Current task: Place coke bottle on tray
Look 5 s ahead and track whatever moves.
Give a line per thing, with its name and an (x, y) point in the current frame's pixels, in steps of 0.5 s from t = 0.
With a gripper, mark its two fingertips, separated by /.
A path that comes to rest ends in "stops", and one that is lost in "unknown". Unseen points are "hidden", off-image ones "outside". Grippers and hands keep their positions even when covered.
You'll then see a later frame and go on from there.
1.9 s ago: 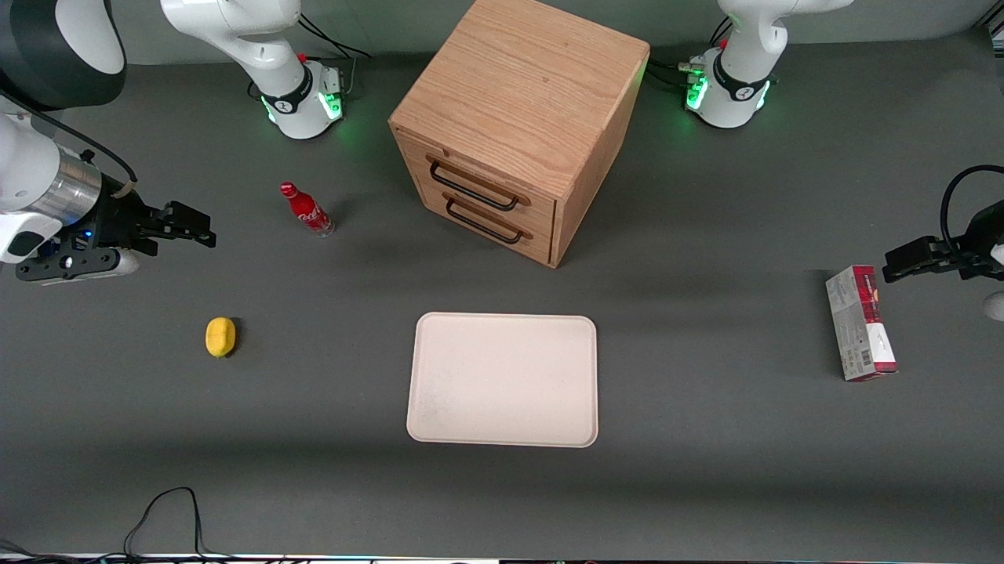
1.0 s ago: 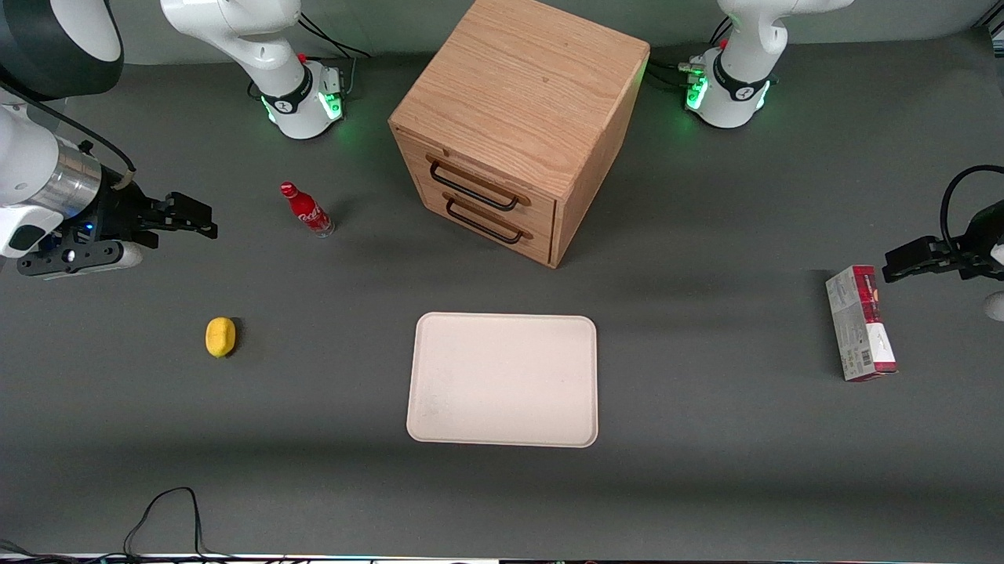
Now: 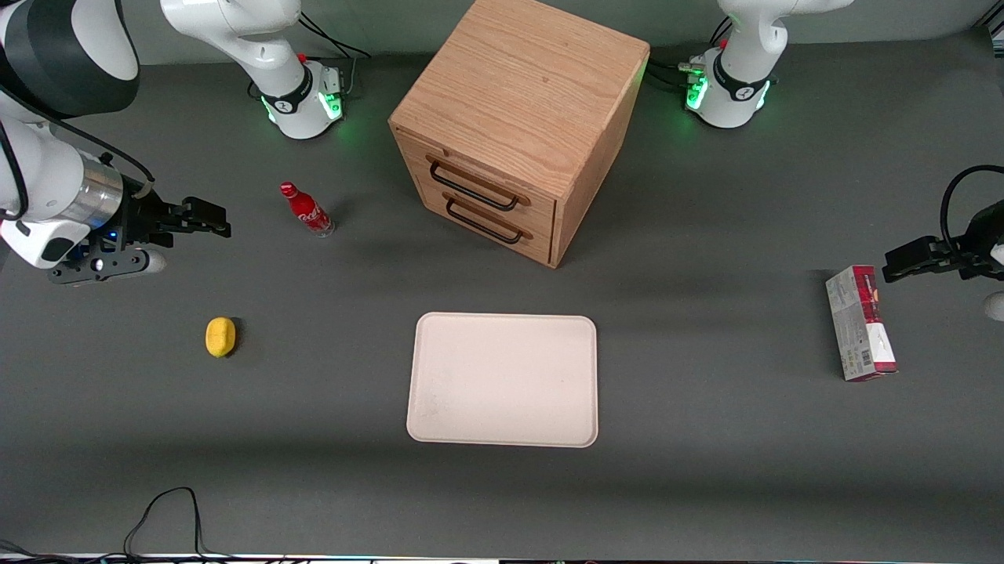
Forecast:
gripper: (175, 240)/(227, 231) (204, 193)/(254, 184) (231, 161)/(278, 151) (253, 187)/(296, 179) (267, 198)/(308, 191) (274, 198)/(313, 191) (276, 199)/(313, 191) (278, 199)/(312, 191) (276, 199)/(309, 190) (287, 198)/(301, 194) (284, 199)/(297, 195)

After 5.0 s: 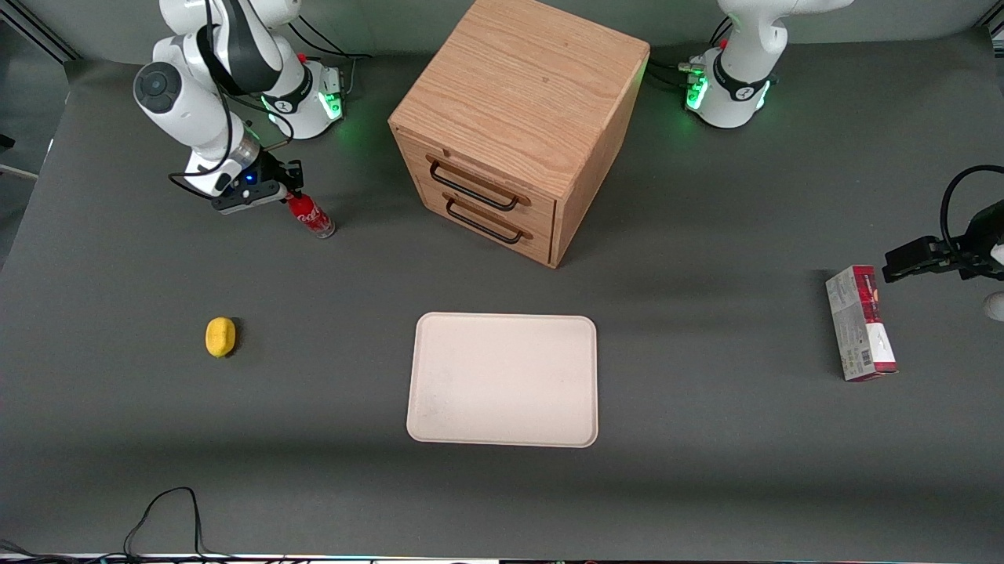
red coke bottle: (309, 213) (285, 224) (258, 258) (299, 323) (337, 353) (374, 373) (410, 393) (423, 398) stops
gripper: (285, 199)/(298, 195) (256, 206)/(270, 202) (222, 246)/(240, 242) (256, 319)/(274, 317) (338, 361)/(355, 362) (387, 374)/(403, 376) (396, 382)/(412, 385) (402, 381)/(417, 384) (394, 380)/(423, 386) (384, 378)/(431, 387) (354, 367)/(404, 373)

